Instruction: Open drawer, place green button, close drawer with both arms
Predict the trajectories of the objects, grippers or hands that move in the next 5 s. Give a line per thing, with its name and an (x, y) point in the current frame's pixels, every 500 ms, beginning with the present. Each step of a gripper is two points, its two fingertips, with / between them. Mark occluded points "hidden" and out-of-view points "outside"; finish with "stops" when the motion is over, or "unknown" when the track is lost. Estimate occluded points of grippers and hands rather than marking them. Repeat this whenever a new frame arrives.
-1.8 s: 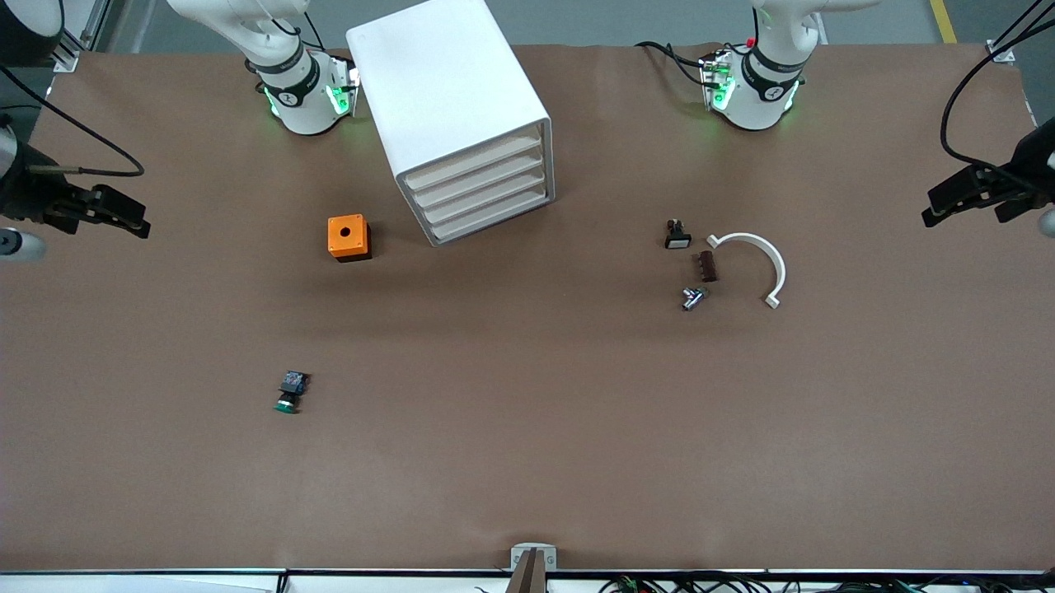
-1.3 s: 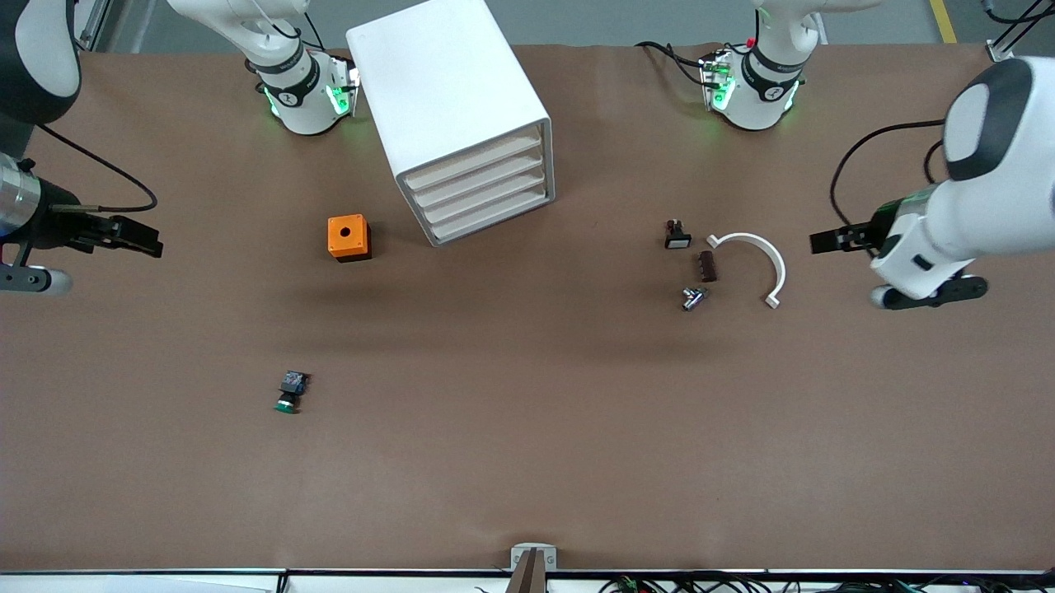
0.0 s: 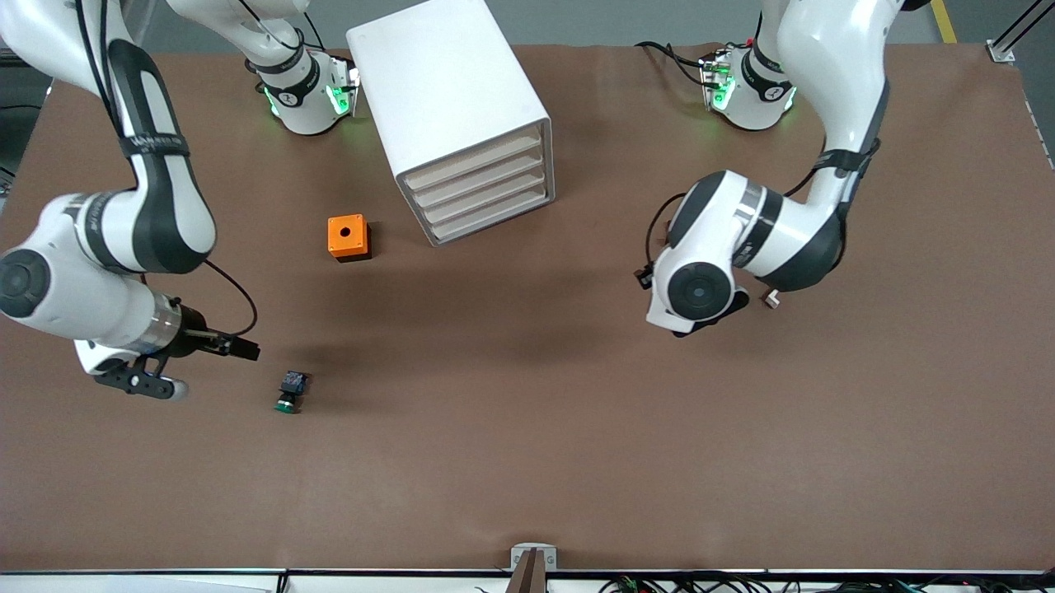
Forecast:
green push button: (292, 392) (292, 392) (292, 392) (292, 392) (292, 392) (292, 392) (292, 392) (287, 392) (279, 392) (300, 366) (367, 328)
robot's left gripper: (652, 265)/(696, 241) (577, 252)/(613, 221) (544, 250)/(561, 211) (529, 244)/(535, 208) (525, 222)/(527, 201) (527, 201)/(529, 184) (525, 187)/(526, 171) (522, 177)/(523, 165) (520, 173)/(520, 167) (521, 174)/(521, 171) (527, 189)/(527, 186)
robot's right gripper: (209, 343)/(254, 354) (238, 358)/(280, 371) (241, 372)/(280, 388) (252, 373)/(291, 389) (254, 376)/(292, 392) (264, 373)/(301, 390) (272, 373)/(306, 388) (287, 376)/(304, 383) (278, 373)/(296, 381) (291, 345)/(308, 355) (376, 303)/(391, 317)

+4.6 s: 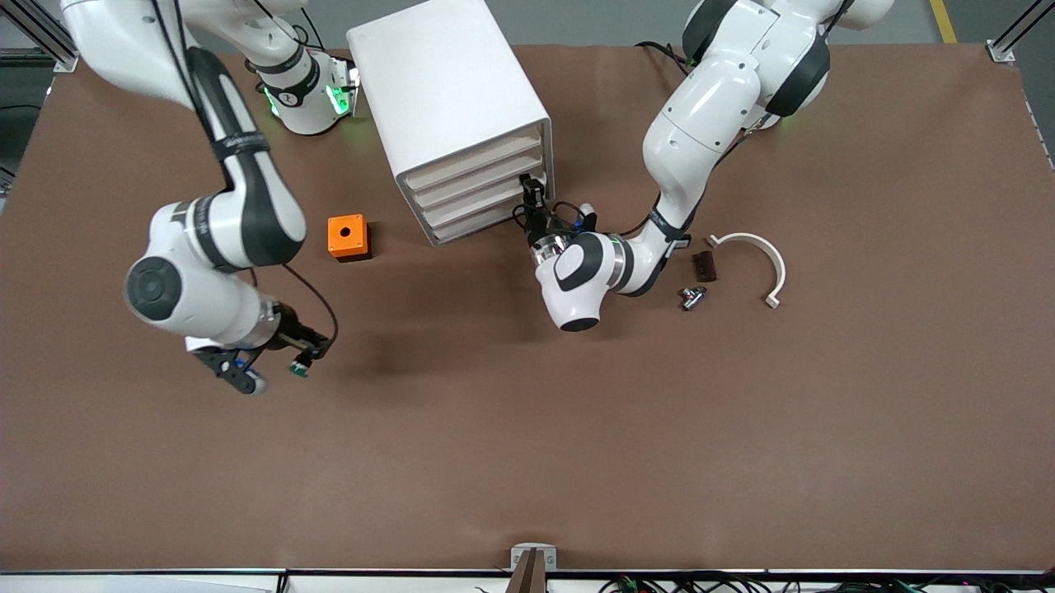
green push button: (305, 359) (385, 319) (442, 281) (476, 246) (493, 231) (503, 228) stops
white drawer: (468, 170) (472, 176) (479, 191) (485, 206) stops
robot's left gripper: (521, 176)/(522, 173) (529, 195)/(529, 192) (536, 215)/(536, 212) (542, 231)/(542, 227) (543, 242)/(543, 233) (536, 265)/(546, 234) (539, 289)/(559, 252) (535, 306)/(560, 269) (535, 327)/(568, 298) (529, 343)/(567, 321) (517, 324)/(557, 307)
robot's right gripper: (308, 335)/(324, 346) (395, 294)/(409, 309) (453, 259)/(464, 276) (488, 228)/(497, 245) (504, 210)/(513, 227) (512, 202)/(526, 227) (482, 215)/(512, 249) (349, 255)/(398, 279) (210, 270)/(269, 280) (96, 263)/(158, 262) (66, 262)/(128, 259)

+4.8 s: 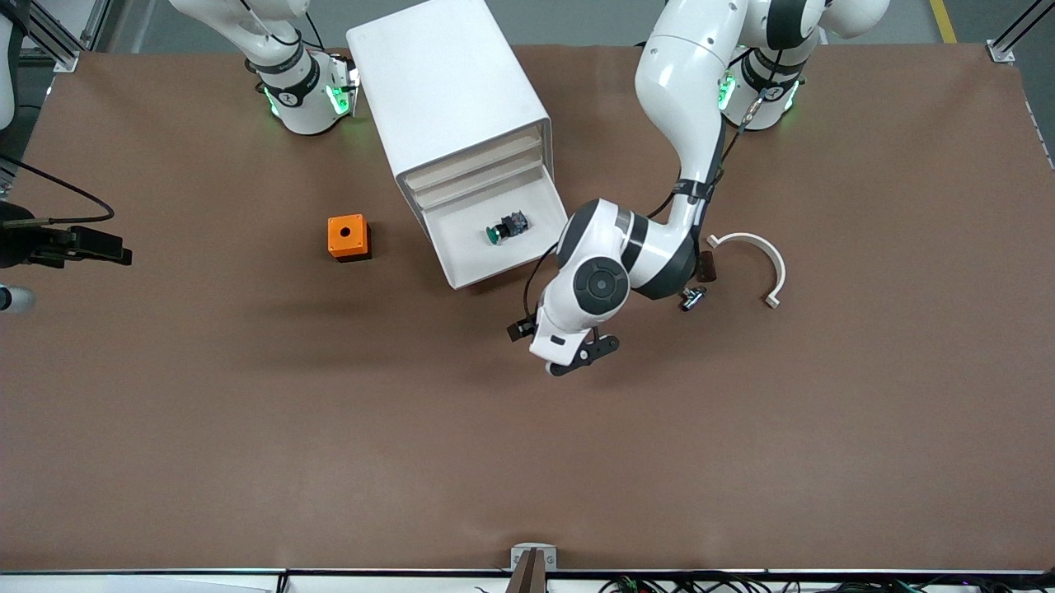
white drawer: (488, 211) (488, 211) (488, 211) (477, 185) (468, 168) stops
robot's left gripper: (520, 331)/(561, 313) (509, 307)/(550, 292) (494, 288)/(535, 275) (483, 253)/(523, 240) (474, 226)/(513, 213) (468, 216)/(506, 202) (468, 223)/(506, 208) (484, 269)/(526, 247) (595, 237)/(649, 225) (773, 206)/(839, 205) (844, 212)/(911, 214)
robot's right gripper: (66, 261)/(129, 258) (63, 263)/(126, 260) (18, 241)/(85, 240) (3, 195)/(74, 193) (39, 178)/(107, 174) (41, 175)/(108, 170) (33, 175)/(101, 170) (27, 167)/(97, 165) stops

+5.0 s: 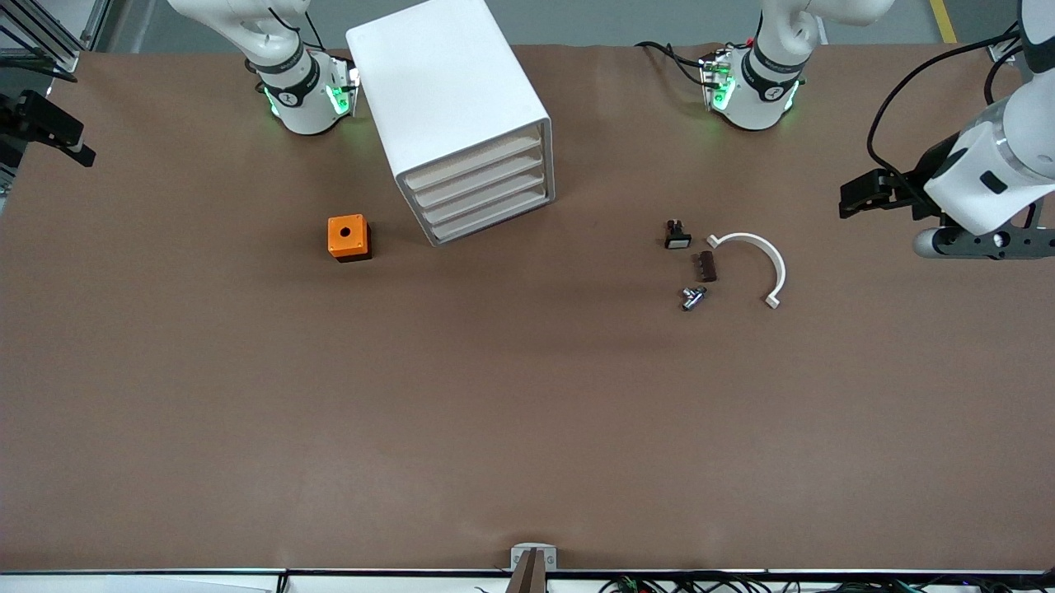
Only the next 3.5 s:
robot's left gripper: (841, 212)/(908, 213) (850, 225)/(913, 229) (847, 233)/(911, 237) (893, 239)/(959, 238) (923, 228)/(992, 225) stops

